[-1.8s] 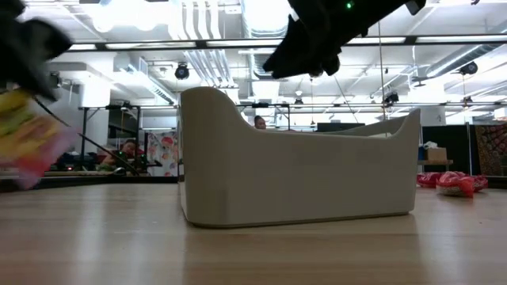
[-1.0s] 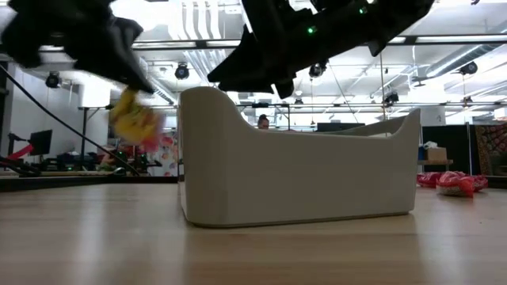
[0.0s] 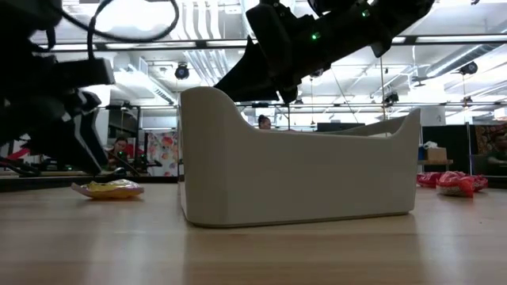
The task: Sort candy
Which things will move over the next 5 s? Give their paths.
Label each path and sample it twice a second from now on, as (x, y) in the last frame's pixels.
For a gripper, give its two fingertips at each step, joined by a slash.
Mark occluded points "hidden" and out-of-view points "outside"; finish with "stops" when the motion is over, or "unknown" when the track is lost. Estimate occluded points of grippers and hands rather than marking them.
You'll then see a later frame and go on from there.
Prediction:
yellow and pink candy packet: (109, 189) (111, 188) (119, 187) (125, 188) (125, 188) (125, 188) (135, 168) (148, 143) (161, 118) (179, 94) (196, 75)
robot's left gripper: (106, 163)/(99, 171) (100, 191)/(96, 198) (103, 188)/(103, 188) (136, 142)/(136, 142) (133, 153)/(134, 154) (129, 169)/(132, 173) (126, 187)/(129, 193) (133, 182)/(133, 182) (161, 124)/(161, 124) (192, 67)/(192, 67) (201, 65)/(201, 65)
robot's right gripper: (218, 91)/(226, 98) (218, 92)/(226, 98) (218, 93)/(227, 99) (218, 93)/(227, 99) (220, 96)/(228, 102) (220, 97)/(228, 103) (221, 99)/(229, 104) (221, 99)/(230, 105) (210, 75)/(218, 86) (207, 69)/(215, 82) (207, 69)/(210, 76)

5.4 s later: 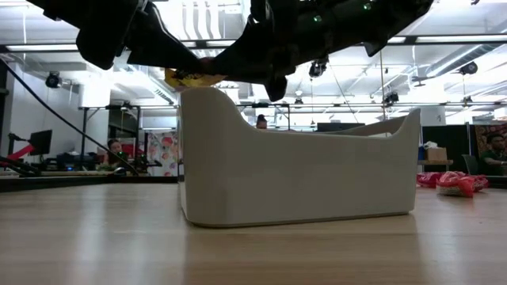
yellow and pink candy packet: (196, 75) (240, 105) (267, 123) hidden hidden hidden hidden hidden hidden hidden hidden
red wrapped candy bar: (455, 184) (455, 184) (455, 184) (455, 184) (455, 184) (455, 184) (455, 184) (455, 184) (455, 184) (450, 184) (437, 167)
robot's left gripper: (200, 64)/(201, 66) (188, 62)/(189, 64) (175, 78)/(175, 80) (171, 83)/(172, 85) (154, 108)/(153, 107) outside outside outside (48, 152)/(12, 145) (99, 150)/(75, 148) (110, 148)/(90, 147)
robot's right gripper: (208, 72)/(208, 73) (229, 93)/(229, 93) (300, 122)/(300, 122) (294, 152)/(294, 152) (289, 150)/(297, 150) (285, 121)/(295, 123) (320, 106)/(328, 112) (436, 143)/(445, 139) (450, 158)/(464, 157) (439, 187)/(459, 185) (443, 188)/(448, 187)

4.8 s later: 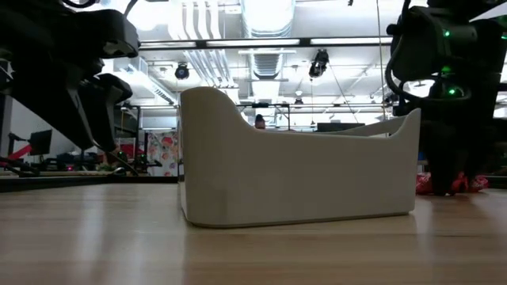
yellow and pink candy packet: hidden hidden hidden hidden hidden hidden hidden hidden hidden (70, 17) (155, 28)
red wrapped candy bar: (444, 184) (426, 140) (347, 110) (285, 105) (264, 124) hidden hidden hidden hidden hidden hidden
robot's left gripper: (109, 148)/(89, 147) (112, 147)/(94, 146) (95, 131)/(76, 127) (64, 107)/(38, 98) (3, 102)/outside outside outside outside outside (52, 44)/(52, 44) (157, 29)/(157, 29)
robot's right gripper: (442, 195)/(457, 192) (419, 148)/(419, 149) (335, 87)/(335, 87) (288, 110)/(288, 110) (263, 129)/(266, 128) (261, 116)/(266, 116) (260, 108)/(264, 108) (260, 107)/(264, 108) (268, 109)/(271, 109) (294, 77)/(294, 80) (280, 60)/(280, 69)

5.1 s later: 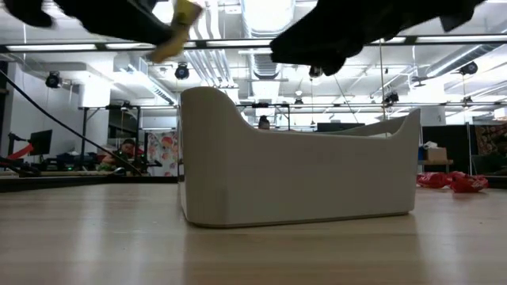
yellow and pink candy packet: (177, 31) (210, 39) (223, 29) (244, 38) (253, 44) (259, 53) hidden hidden hidden hidden hidden
robot's left gripper: (174, 41)/(174, 41) (208, 48)/(208, 48) (220, 37)/(220, 37) (244, 47)/(244, 47) (244, 45)/(246, 44) (214, 56)/(221, 56) (188, 66)/(192, 65) (187, 70)/(191, 68) (187, 72)/(189, 70) stops
robot's right gripper: (272, 51)/(272, 59) (254, 19)/(256, 30) outside/(246, 11) (241, 16)/(247, 27) (245, 26)/(245, 26) (278, 78)/(278, 78) (290, 121)/(290, 121) (293, 131)/(300, 132) (344, 123)/(352, 126) (468, 151)/(455, 149) (465, 186)/(453, 180)

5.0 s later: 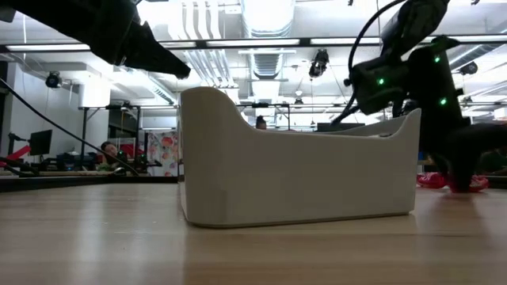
red wrapped candy bar: (470, 184) (396, 122) (352, 85) hidden hidden hidden hidden hidden hidden hidden hidden
red wrapped candy bar: (431, 180) (431, 180) (431, 180) (431, 180) (431, 180) (431, 180) (431, 180) (431, 180) (428, 174) (404, 135) (339, 82)
robot's left gripper: (187, 71)/(188, 71) (187, 72)/(189, 71) (188, 70)/(190, 69) (189, 67)/(191, 66) (189, 67)/(192, 64) (190, 66)/(192, 64) (193, 59)/(195, 57) (193, 58)/(195, 56) (193, 57)/(195, 55) (193, 57)/(195, 54) (195, 52)/(197, 48)
robot's right gripper: (465, 186)/(453, 180) (421, 164)/(421, 164) (316, 42)/(316, 42) (259, 62)/(257, 70) (278, 69)/(278, 79) (343, 109)/(350, 111) (386, 141)/(396, 139) (413, 171)/(424, 166) (418, 180)/(423, 177) (392, 137)/(393, 137) (327, 58)/(327, 59)

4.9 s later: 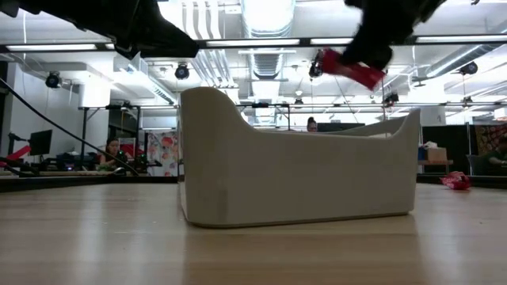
red wrapped candy bar: (351, 70) (295, 127) hidden hidden hidden hidden hidden hidden hidden hidden hidden
red wrapped candy bar: (455, 180) (455, 180) (455, 180) (457, 181) (464, 181) (470, 182) (471, 182) (471, 181) (471, 181) (462, 182) (438, 182)
robot's left gripper: (195, 52)/(197, 49) (195, 52)/(197, 49) (195, 52)/(197, 49) (194, 54)/(197, 50) (192, 59)/(195, 57) stops
robot's right gripper: (340, 69)/(340, 70) (301, 84)/(299, 90) (324, 80)/(325, 88) (406, 135)/(418, 132) (439, 170)/(452, 164) (446, 191)/(458, 184) (403, 167)/(405, 166) (451, 157)/(464, 150) (460, 183)/(476, 175) (465, 183)/(466, 183) (411, 155)/(411, 155)

